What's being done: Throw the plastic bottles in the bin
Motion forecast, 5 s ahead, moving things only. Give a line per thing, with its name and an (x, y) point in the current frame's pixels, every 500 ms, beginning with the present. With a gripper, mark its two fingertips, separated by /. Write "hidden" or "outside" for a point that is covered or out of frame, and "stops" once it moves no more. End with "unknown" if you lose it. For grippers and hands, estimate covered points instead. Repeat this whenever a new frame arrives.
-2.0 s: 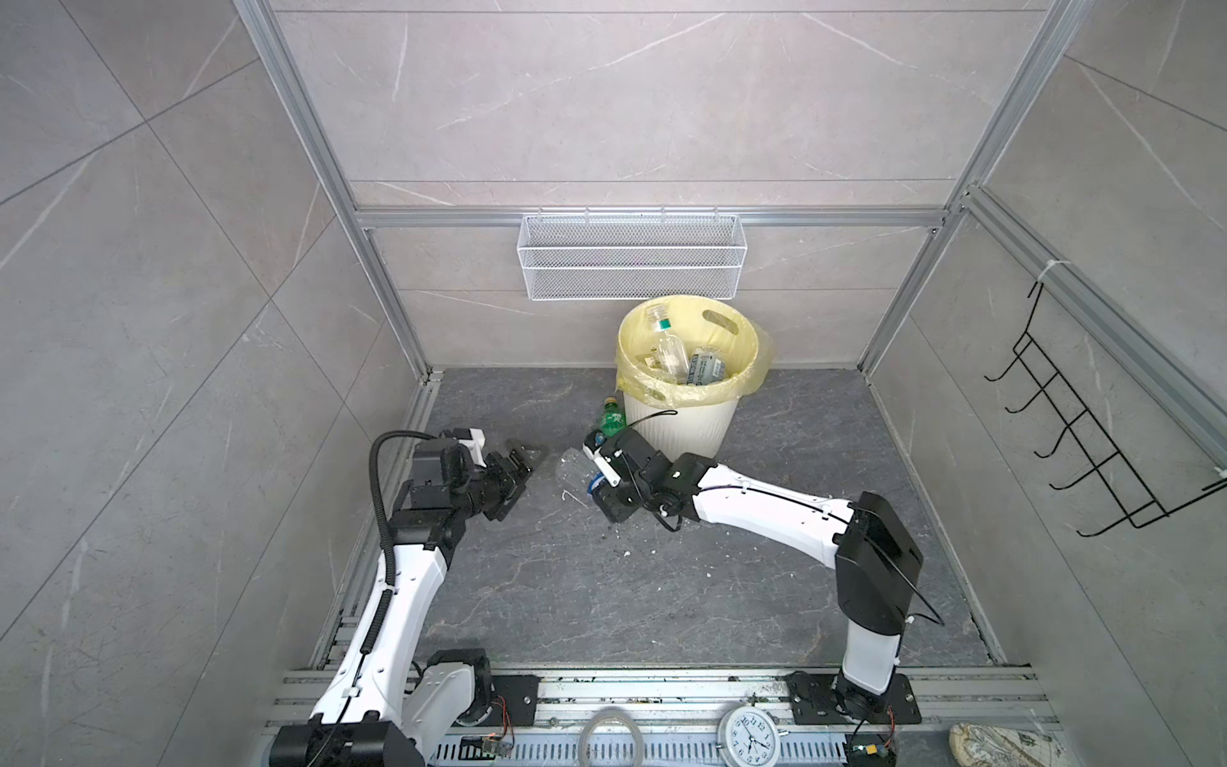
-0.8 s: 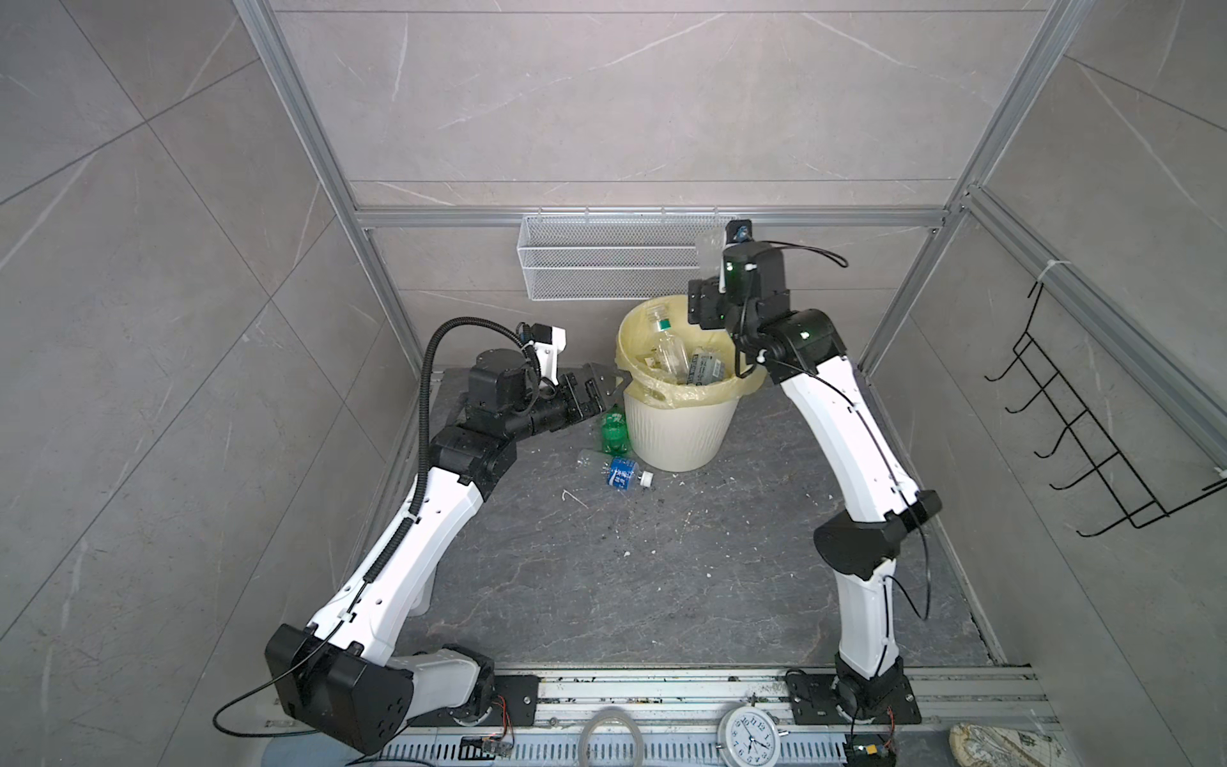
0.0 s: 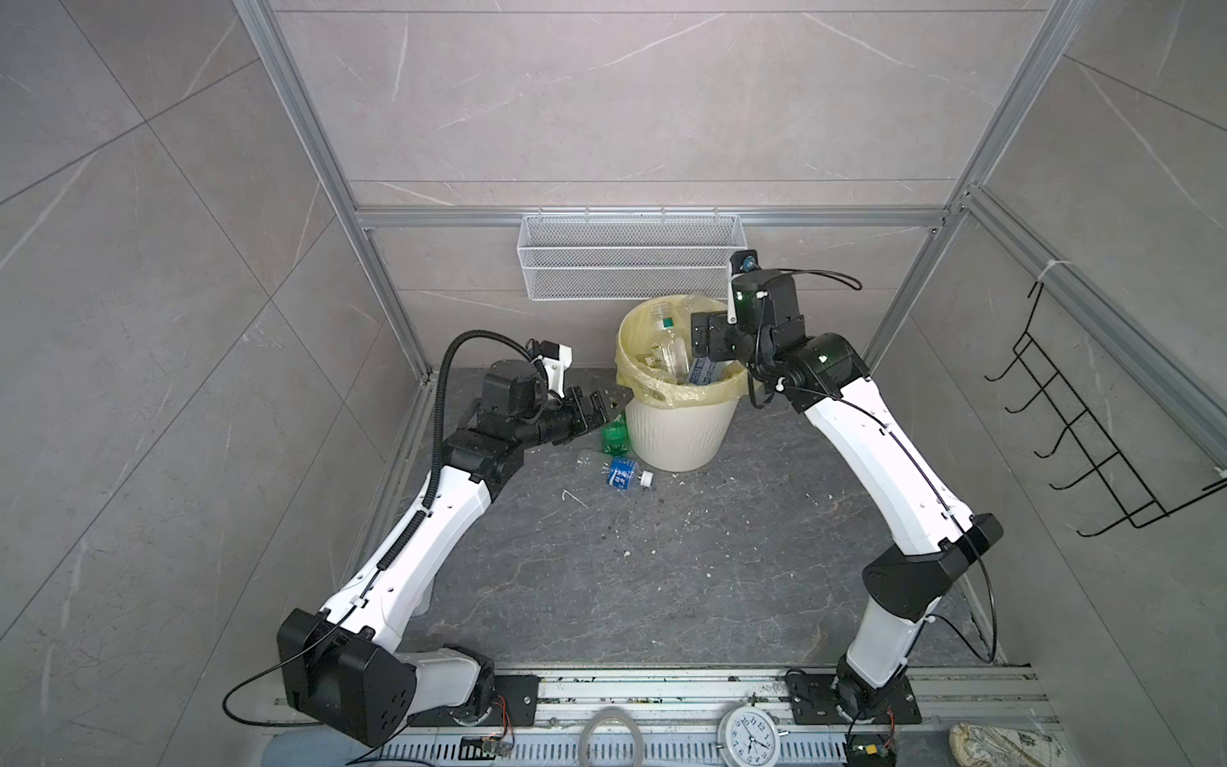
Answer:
small clear bottle with blue label: (615, 472) (615, 472) hidden hidden hidden (615, 476) (619, 456) (655, 370) (699, 292) (710, 288) (703, 310)
left gripper: (621, 387)/(635, 395) (560, 418)/(567, 431) (555, 436)/(552, 466) (552, 447)/(543, 487) (552, 448)/(544, 488) (553, 443)/(548, 483) (557, 429)/(556, 467) (590, 397)/(600, 415) (623, 375)/(638, 381) (608, 379)/(617, 391) (571, 392)/(568, 413)
right gripper: (692, 324)/(723, 328) (619, 447)/(640, 445) (588, 476)/(610, 482) (575, 493)/(597, 500) (588, 494)/(609, 488) (599, 487)/(619, 473) (607, 466)/(629, 451) (643, 388)/(669, 375) (684, 311)/(714, 306) (669, 321)/(698, 321) (625, 370)/(651, 373)

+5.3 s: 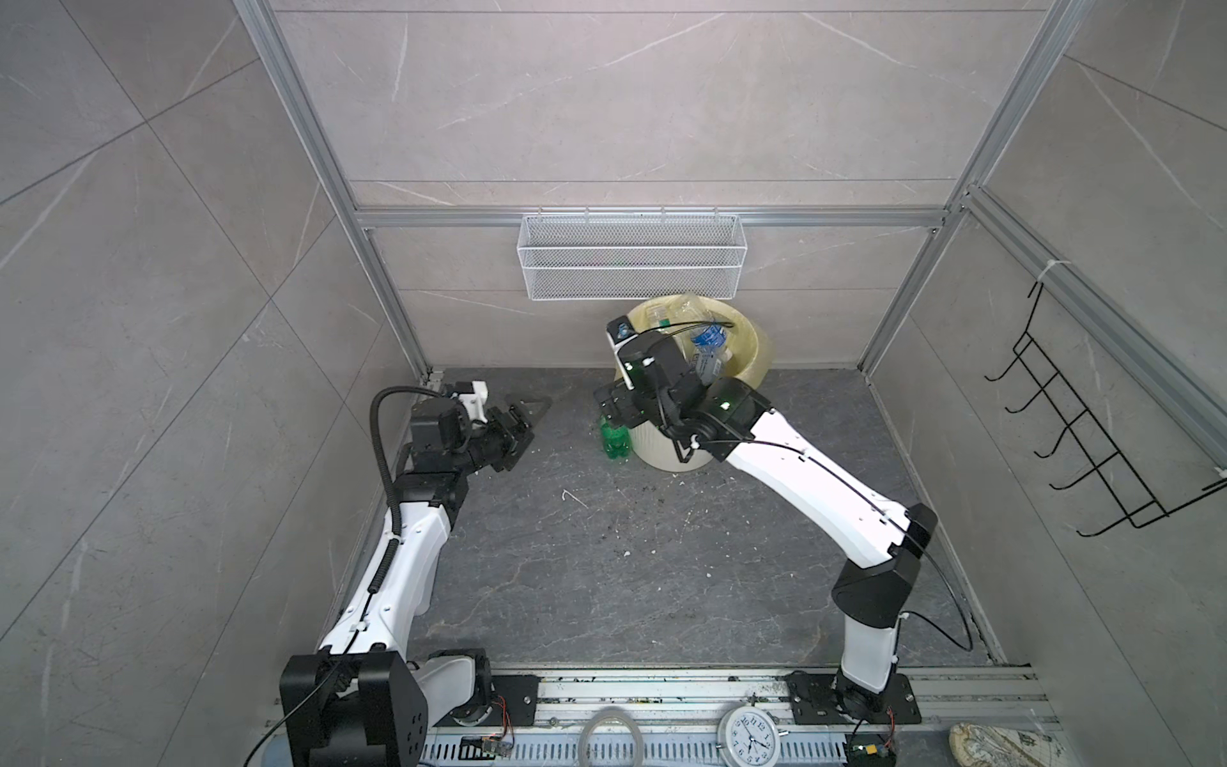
green bottle with yellow cap: (613, 428) (613, 428) (613, 428) (613, 427) (613, 426) hidden (595, 354) (679, 280) (712, 274) (688, 316) (663, 359)
left gripper: (548, 399)/(539, 426) (523, 439)/(518, 479) (528, 438)/(523, 478) (537, 439)/(529, 479) (536, 433)/(529, 471) (526, 418)/(525, 451) (548, 389)/(556, 398) (605, 376)/(621, 382) (616, 375)/(632, 385) (593, 381)/(605, 394) (569, 387)/(579, 403)
right gripper: (598, 399)/(623, 405) (546, 454)/(569, 458) (576, 458)/(602, 453) (588, 456)/(618, 449) (585, 451)/(613, 443) (571, 442)/(598, 435) (579, 390)/(613, 378) (658, 327)/(696, 320) (719, 315)/(754, 313) (752, 341)/(781, 344) (784, 366)/(807, 374)

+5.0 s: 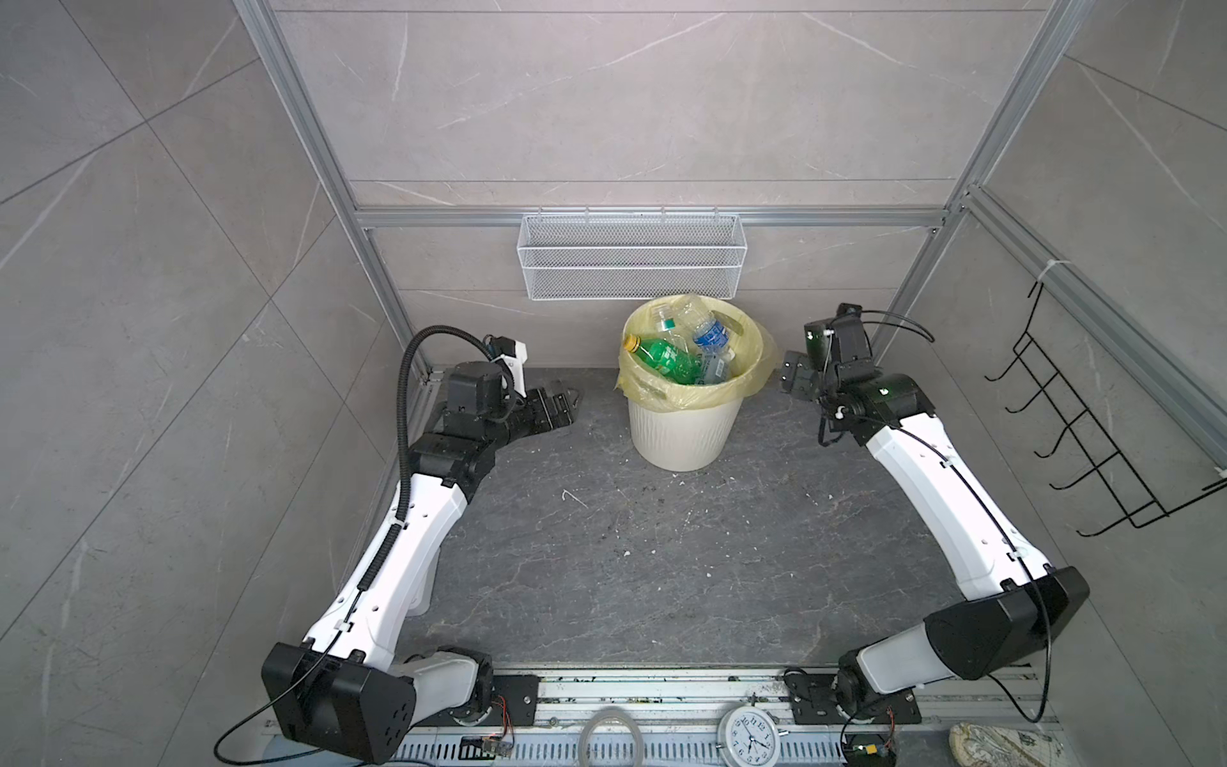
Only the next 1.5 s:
left gripper: (569, 387)/(579, 403) (529, 446)/(538, 461) (519, 478)/(527, 489) (510, 479)/(520, 485)
right gripper: (784, 366)/(807, 374) (797, 450)/(822, 453) (792, 483)/(830, 485) (792, 472)/(859, 485)

